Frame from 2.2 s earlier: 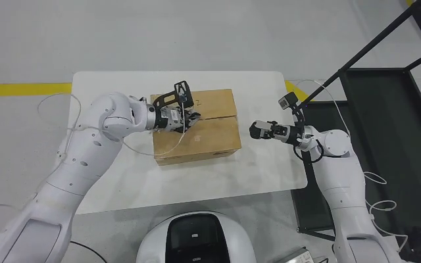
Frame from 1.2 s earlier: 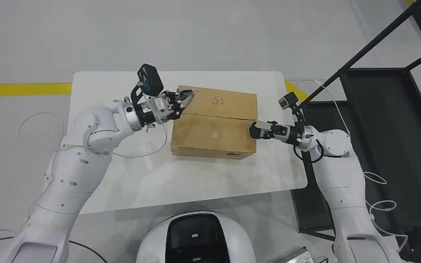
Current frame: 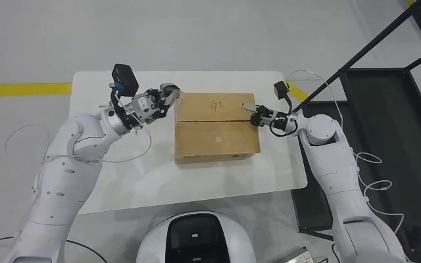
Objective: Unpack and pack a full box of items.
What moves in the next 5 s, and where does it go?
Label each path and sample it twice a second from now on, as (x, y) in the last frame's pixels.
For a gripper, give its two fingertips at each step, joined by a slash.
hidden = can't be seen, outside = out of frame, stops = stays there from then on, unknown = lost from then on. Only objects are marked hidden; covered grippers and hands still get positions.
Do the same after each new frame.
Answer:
clear tape strip: (179, 103) (178, 105) (179, 105) (182, 106) (189, 109) (196, 112) (201, 115) (205, 117) (208, 118) (211, 120) (212, 120)
robot's left gripper: (181, 91)/(182, 92) (184, 95)/(184, 95) (209, 99)/(209, 99) (196, 95)/(196, 95) (216, 96)/(216, 96) (228, 105)/(228, 105) (232, 110)/(233, 110) (235, 114)/(235, 114) (235, 113)/(235, 114) (225, 99)/(241, 122) (226, 107)/(242, 134)
robot's right gripper: (243, 104)/(250, 117) (237, 108)/(246, 120) (237, 107)/(245, 119) (236, 107)/(245, 119) (240, 107)/(247, 119) (243, 106)/(249, 119) (286, 96)/(277, 110) (302, 101)/(289, 115) (299, 102)/(287, 115) stops

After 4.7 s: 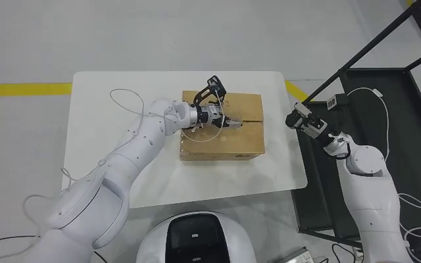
brown cardboard box: (222, 126) (222, 126) (222, 126) (222, 126) (220, 126) (208, 127) (204, 127) stops
clear tape strip: (212, 120) (212, 120) (213, 120) (213, 120) (211, 120) (199, 120) (195, 120) stops
robot's left gripper: (226, 100)/(241, 127) (229, 105)/(245, 131) (229, 98)/(247, 123) (226, 95)/(244, 121) (225, 97)/(243, 123) (225, 99)/(243, 125) (228, 93)/(246, 119) (194, 82)/(213, 109) (133, 81)/(158, 102) (108, 90)/(133, 103) (79, 97)/(105, 104)
robot's right gripper: (298, 103)/(287, 115) (296, 103)/(285, 115) (285, 102)/(277, 118) (279, 109)/(275, 122) (256, 122)/(256, 122) (244, 123)/(244, 123) (241, 123)/(241, 123) (246, 119)/(246, 120) (260, 106)/(260, 106) (215, 118)/(215, 118) (179, 123)/(180, 123)

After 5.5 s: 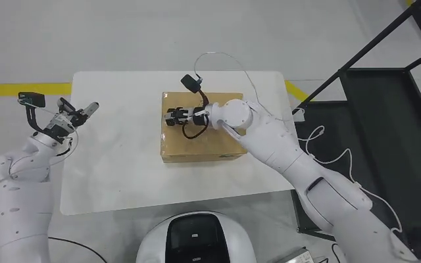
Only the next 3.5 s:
robot's left gripper: (72, 99)/(99, 105) (73, 98)/(99, 104) (74, 96)/(102, 104) (80, 95)/(108, 105) (85, 93)/(113, 105) (89, 91)/(117, 101) (89, 87)/(116, 94) (89, 87)/(116, 94)
robot's right gripper: (162, 116)/(163, 116) (166, 115)/(167, 115) (186, 112)/(186, 112) (211, 110)/(211, 110) (233, 108)/(233, 108) (250, 107)/(250, 107) (265, 100)/(266, 106) (268, 100)/(269, 109)

